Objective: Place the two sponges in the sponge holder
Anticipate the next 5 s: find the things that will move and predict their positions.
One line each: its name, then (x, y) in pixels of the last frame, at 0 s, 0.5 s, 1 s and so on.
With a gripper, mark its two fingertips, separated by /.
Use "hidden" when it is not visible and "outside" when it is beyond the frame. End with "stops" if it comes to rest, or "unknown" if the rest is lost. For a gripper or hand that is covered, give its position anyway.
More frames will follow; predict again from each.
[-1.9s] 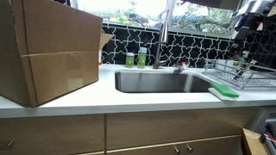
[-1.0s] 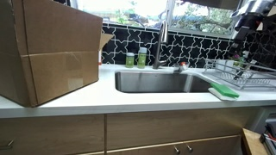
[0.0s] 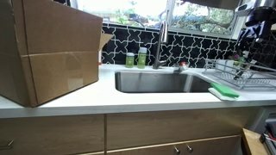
gripper: (240, 51)/(254, 49) (236, 53)/(251, 51) (234, 58)/(249, 56) (226, 71)/(244, 66) (222, 77)/(238, 72) (217, 81)/(230, 76) (215, 85)/(228, 79) (215, 88)/(226, 80) (215, 90)/(226, 81) (215, 92)/(225, 83) (218, 91)/(224, 86)

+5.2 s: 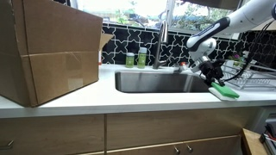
green sponge: (225, 90) (226, 89) (227, 87) (229, 84) (236, 73) (240, 61) (238, 52) (232, 47) (223, 45) (210, 47) (203, 48)
white sponge: (223, 94) (223, 93) (223, 92) (224, 89) (229, 79) (233, 67) (233, 57) (228, 53) (220, 50) (208, 52) (201, 52)
gripper: (219, 90)/(224, 86) (220, 89)/(223, 86) (222, 88)/(223, 86) (225, 82)/(226, 81) (231, 72)/(232, 71) (238, 59)/(238, 58) (240, 50)/(241, 49) (238, 49)/(238, 48) (227, 42)/(226, 41) (212, 46)/(211, 46) (209, 46)/(208, 45)

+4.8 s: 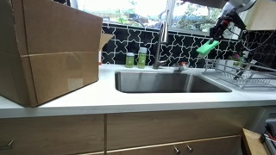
green sponge: (208, 47) (195, 48) (186, 53) (185, 57) (186, 59) (185, 60) (184, 61) stops
white sponge: (206, 52) (194, 53) (186, 57) (185, 61) (186, 63) (185, 64) (184, 65) stops
gripper: (212, 46)/(211, 45) (199, 47)/(198, 47) (190, 52)/(189, 52) (189, 56)/(188, 55) (192, 58)/(191, 58) (190, 58)/(189, 57) (188, 60)/(188, 60) (187, 61)/(186, 60) (186, 62)/(186, 61) stops

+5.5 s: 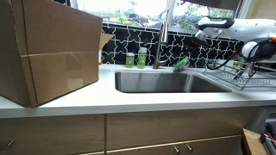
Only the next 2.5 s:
gripper: (189, 62)/(182, 58) (190, 61)/(181, 56) (194, 52)/(185, 47) (207, 41)/(198, 35) (221, 32)/(211, 24) (225, 31)/(215, 24)

